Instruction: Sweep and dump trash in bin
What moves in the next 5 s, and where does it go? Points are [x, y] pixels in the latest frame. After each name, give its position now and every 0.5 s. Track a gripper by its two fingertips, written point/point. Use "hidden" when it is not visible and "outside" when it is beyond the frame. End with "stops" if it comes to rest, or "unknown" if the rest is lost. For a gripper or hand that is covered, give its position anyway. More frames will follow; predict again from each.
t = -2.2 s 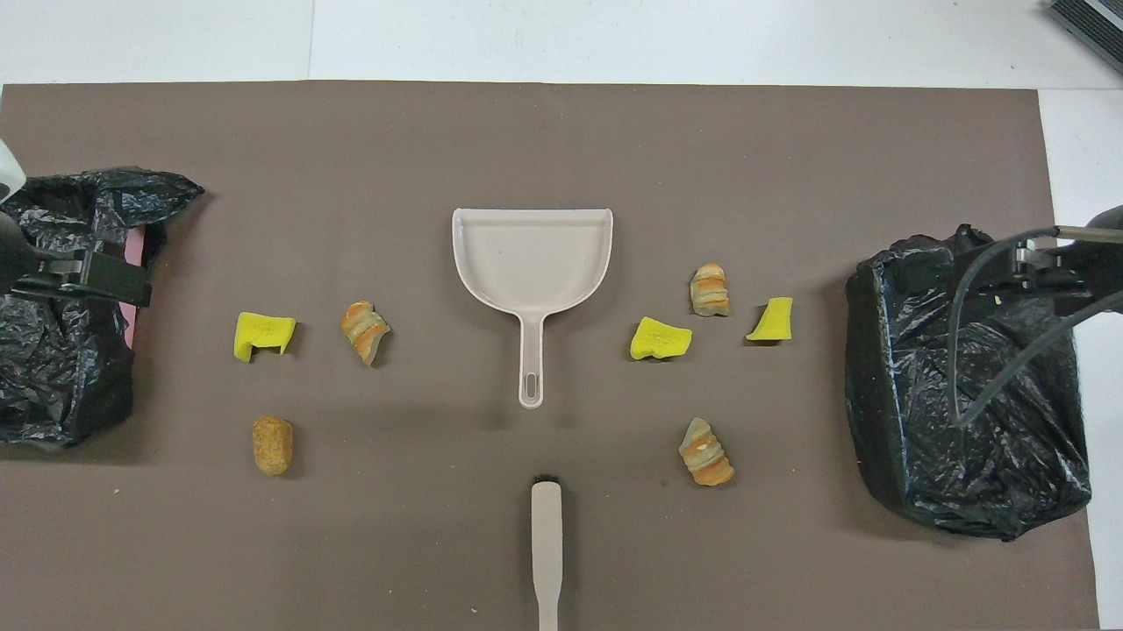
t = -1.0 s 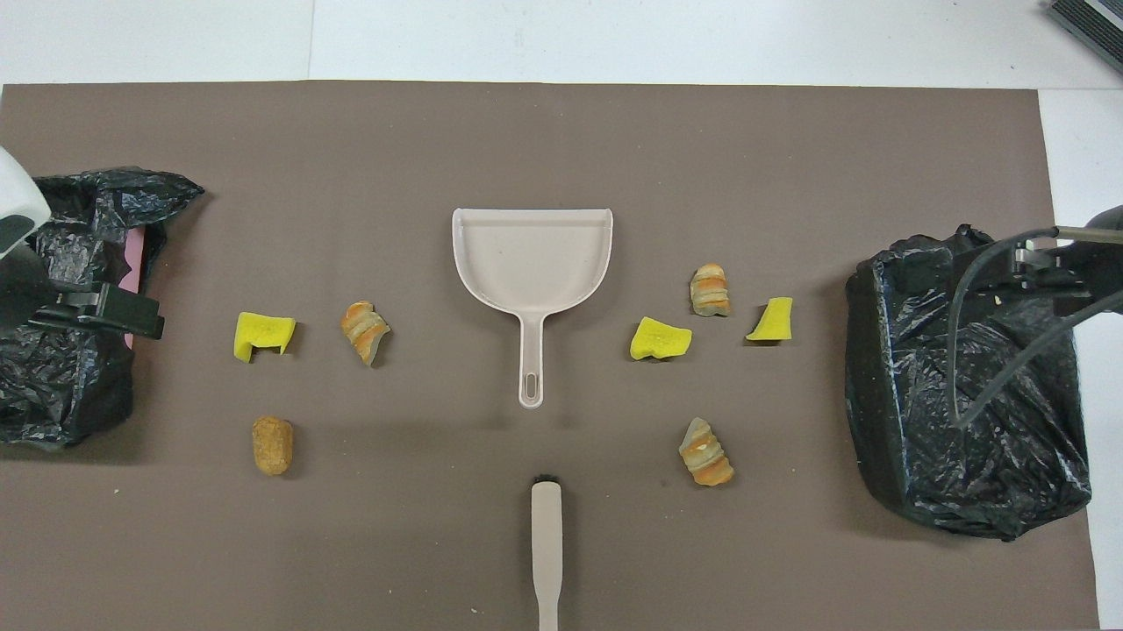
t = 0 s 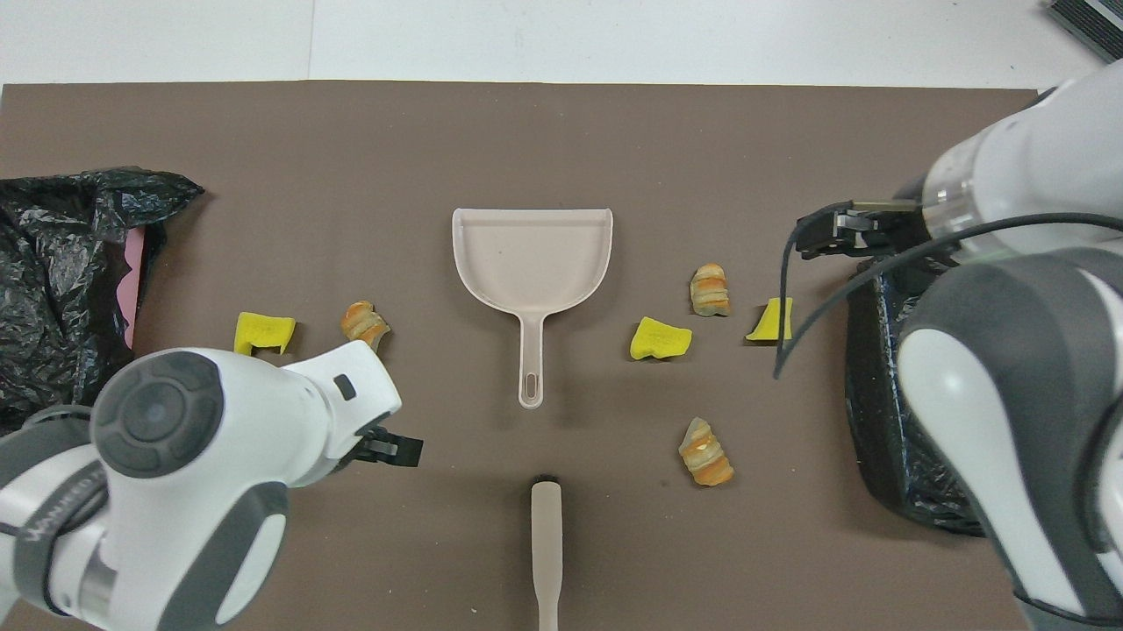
beige dustpan: [532, 289] [532, 289] [532, 289] [532, 289] [532, 289] [532, 289] [539, 280] [546, 269] [553, 285] [561, 321] [574, 340]
beige hand brush: [547, 582] [547, 582] [547, 582] [547, 582] [547, 582] [547, 582] [547, 582] [547, 582] [547, 585] [495, 541] [377, 463]
robot's left gripper: [392, 441]/[316, 425] [510, 532]/[438, 517] [571, 623]/[501, 608] [580, 629]/[512, 621] [577, 623]/[521, 615] [575, 625]/[522, 618] [574, 628]/[521, 621] outside/[524, 626] [558, 629]/[538, 628] [501, 578]/[481, 582] [401, 466]/[382, 476]
robot's right gripper: [905, 256]/[814, 249] [726, 278]/[645, 271] [598, 327]/[527, 319] [554, 358]/[491, 352] [560, 355]/[496, 350] [551, 346]/[518, 343] [550, 334]/[528, 333] [585, 328]/[563, 335] [613, 324]/[599, 343] [637, 318]/[633, 340] [644, 316]/[644, 338]

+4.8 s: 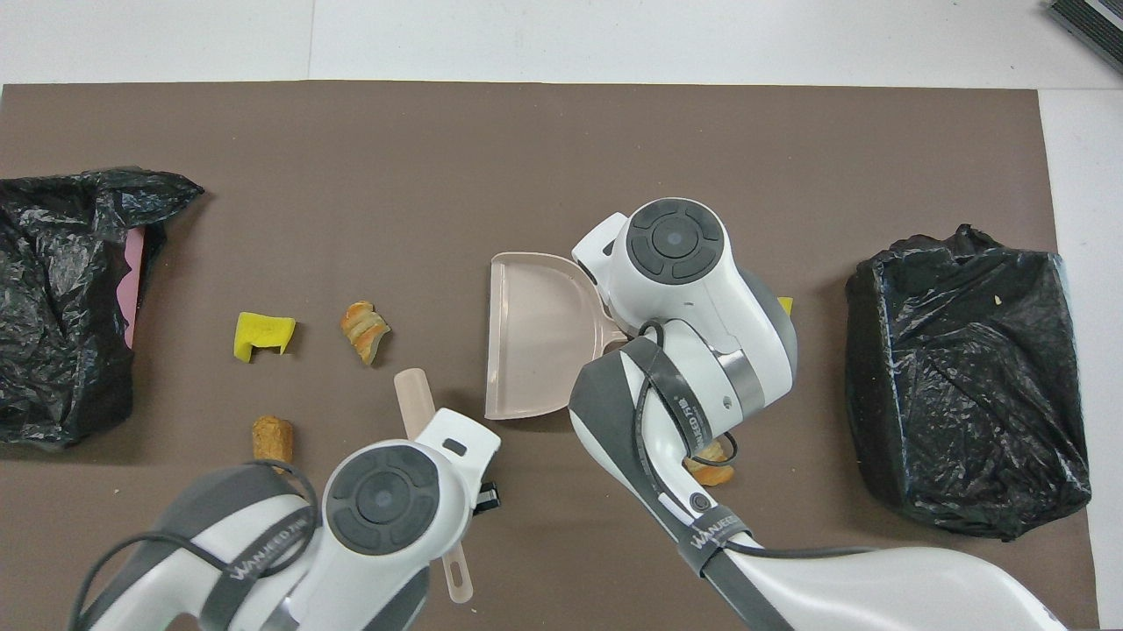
beige hand brush: [435, 485] [309, 435] [273, 471] [269, 473] [354, 407] [370, 374] [286, 362] [227, 368] [310, 369] [404, 390] [484, 410]
notched yellow sponge piece: [263, 335] [263, 335] [263, 335] [263, 335] [271, 327] [286, 319] [284, 321] [286, 321] [357, 311] [465, 339] [567, 370]
striped croissant piece: [365, 331] [365, 331] [365, 331] [365, 331] [368, 323] [379, 303] [378, 303] [377, 303] [405, 302] [484, 304] [540, 311]
brown bread nugget: [272, 443] hidden hidden [287, 418] [363, 360] [396, 335] [395, 335] [395, 335] [416, 341] [482, 367] [539, 396]
robot's left gripper: [453, 509]/[432, 516] [340, 452]/[321, 464] [275, 491]/[259, 507] [305, 477]/[291, 493] [392, 415]/[378, 428] [376, 390]/[358, 400] [254, 380]/[234, 386] [232, 397]/[213, 399] [311, 393]/[292, 392] [404, 422]/[386, 417] [511, 452]/[493, 449]

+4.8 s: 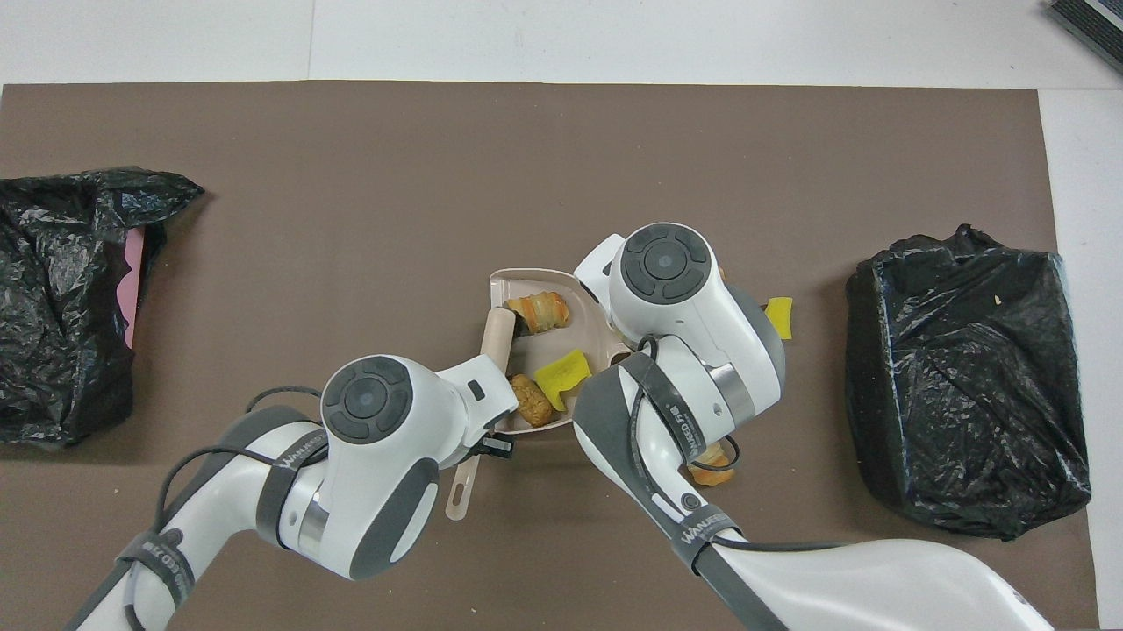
beige dustpan: [572, 349] [572, 349] [573, 344] [601, 317] [687, 292] [840, 304] [994, 349] [1078, 396] [1057, 403] [1056, 388] [1054, 379]
beige hand brush: [481, 412] [491, 407] [445, 423] [444, 457] [481, 497] [499, 512] [509, 515] stops
notched yellow sponge piece: [561, 377] [579, 354] [580, 350] [607, 327] [695, 306] [849, 318] [1003, 360] [1090, 398] [1064, 395] [1042, 383] [1020, 376]
striped croissant piece: [537, 312] [547, 309] [550, 304] [580, 276] [664, 251] [806, 262] [950, 305] [1035, 348] [999, 357] [957, 359] [943, 357]
brown bread nugget: [530, 400] [558, 389] [557, 384] [581, 359] [665, 338] [819, 357] [972, 401] [1058, 444] [1036, 445] [983, 460] [957, 468]
robot's left gripper: [483, 442]/[466, 438] [505, 437]/[487, 437] [434, 429]/[415, 432] [456, 485]/[437, 487] [498, 526]/[478, 529] [513, 536]/[492, 540] [501, 478]/[434, 495] [427, 373]/[359, 393] [308, 315]/[233, 331] [187, 315]/[105, 318] [138, 298]/[42, 295]
robot's right gripper: [643, 329]/[643, 351] [643, 329]/[643, 351] [643, 329]/[643, 350] [664, 309]/[662, 330] [769, 285]/[767, 309] [961, 293]/[961, 319] outside outside outside outside outside

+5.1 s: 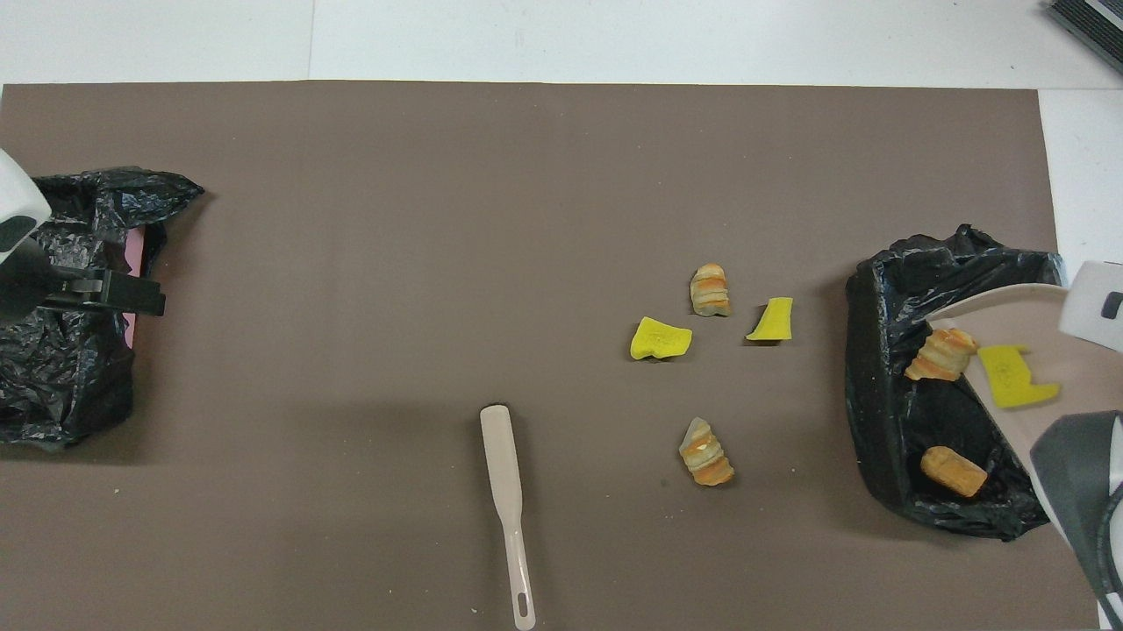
beige dustpan: [1053, 377] [1082, 358] [1072, 359] [1058, 364] [1063, 355] [1034, 323] [885, 277] [718, 243] [596, 229] [524, 236] [511, 266]
notched yellow sponge piece: [1014, 375] [1052, 365] [1032, 356] [991, 359] [966, 345] hidden hidden [965, 338] stops
striped croissant piece: [942, 356] [906, 325] stops
robot's left gripper: [127, 295]/[28, 292] [123, 298]/[23, 296] [107, 328]/[3, 325] stops
robot's right gripper: outside outside outside outside outside outside [1003, 263]/[997, 294] [778, 276]/[761, 298] [622, 296]/[599, 305] [537, 306]/[513, 310] [516, 329]/[493, 328]

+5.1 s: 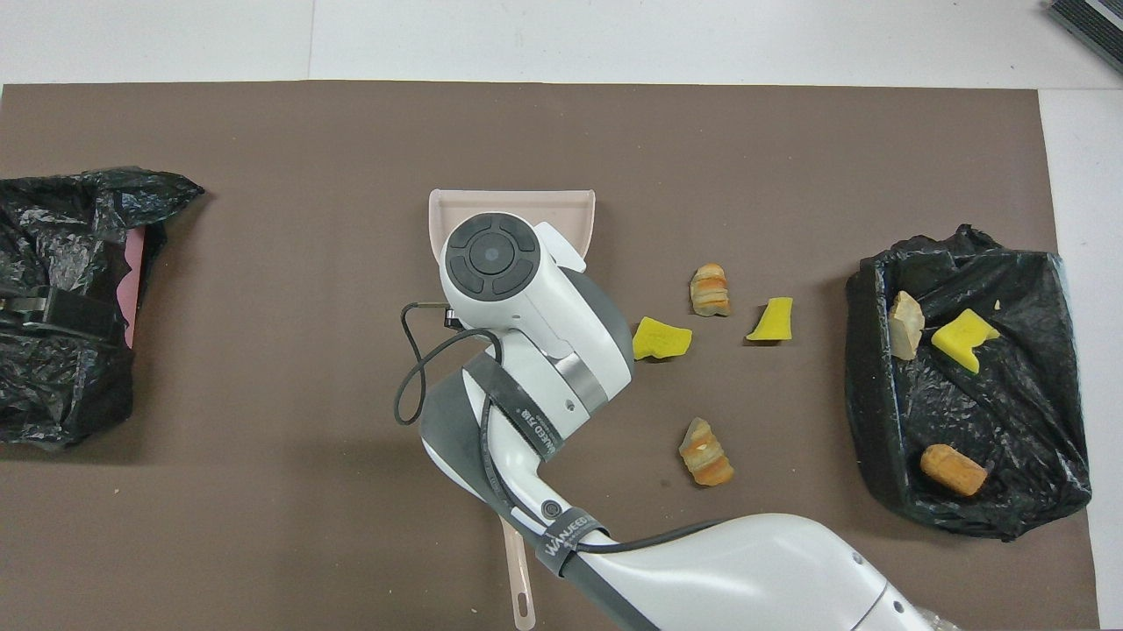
beige dustpan: [511, 270] [509, 279] [509, 282] [509, 284] [509, 284] [509, 284] [509, 284] [509, 284] [503, 281] [463, 249] [411, 252]
beige hand brush: [509, 515] [509, 515] [509, 515] [509, 515] [509, 515] [509, 515] [509, 515] [509, 515] [523, 528] [598, 539] [688, 557]
robot's left gripper: [104, 332]/outside [106, 333]/[2, 330] [116, 328]/[14, 324] [182, 309]/[89, 302] [300, 283]/[215, 279] [426, 284]/[351, 284] [523, 321]/[456, 323] [537, 338]/[476, 342] [515, 342]/[493, 343] [474, 308]/[451, 310] [378, 323]/[353, 317]
robot's right gripper: [519, 328]/[496, 327] [522, 332]/[500, 331] [526, 340]/[488, 340] [547, 325]/[479, 324] [577, 429]/[499, 438] [566, 546]/[494, 564] [557, 557]/[492, 576] [538, 561]/[506, 570] [537, 578]/[518, 582] [608, 603]/[587, 601] [679, 617]/[660, 609]

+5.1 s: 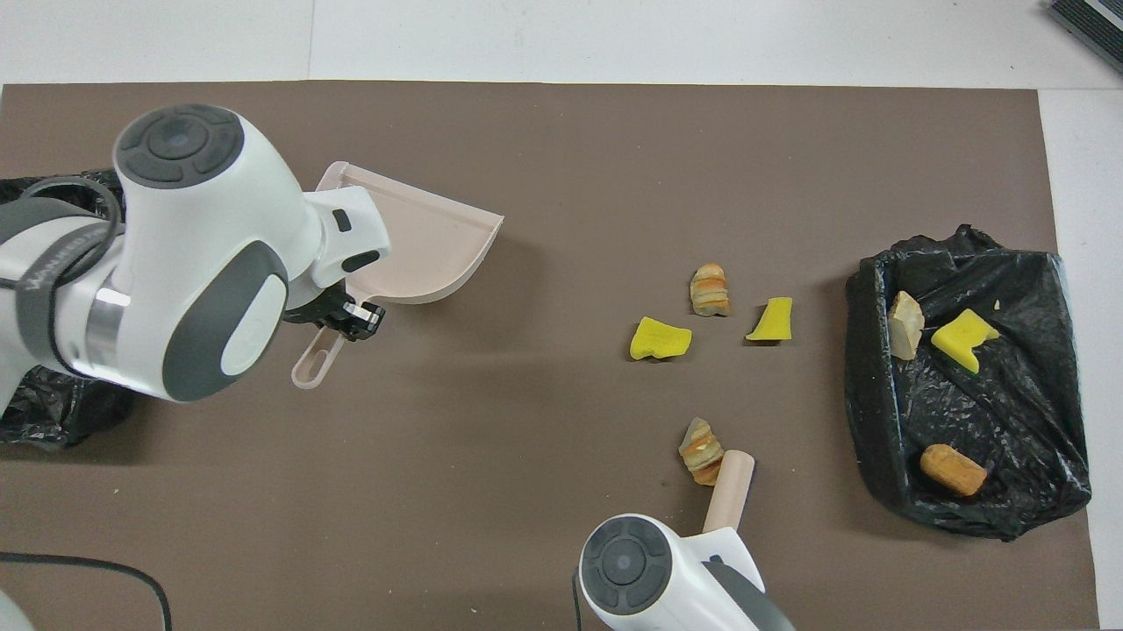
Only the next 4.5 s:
beige dustpan: [397, 254] [384, 296] [407, 331] [465, 373] [479, 373] [485, 373] [485, 371] [485, 365] stops
beige hand brush: [712, 563] [729, 572] [703, 532] [662, 437] [671, 402] [670, 395] [600, 419] [616, 373] [724, 326] [794, 332]
yellow sponge piece: [660, 338] [660, 338] [657, 336] [647, 326] [633, 310] [618, 313] [536, 343] [506, 341] [514, 331] [517, 331]
striped croissant piece: [705, 454] [705, 453] [684, 434] [627, 383] [624, 378] [616, 379] [544, 397] [508, 399] stops
robot's left gripper: [343, 331]/[320, 322] [295, 371]/[281, 352] [318, 370]/[313, 348] [384, 395]/[381, 373] [399, 396]/[395, 374] [405, 402]/[400, 380] stops
robot's right gripper: [704, 623]/[685, 614] [718, 627]/[699, 618] [680, 557]/[662, 552] [665, 479]/[647, 476] [695, 435]/[677, 439] [670, 450]/[652, 455] [587, 495]/[569, 500] [623, 415]/[604, 420] [731, 370]/[712, 373] [815, 381]/[795, 382]

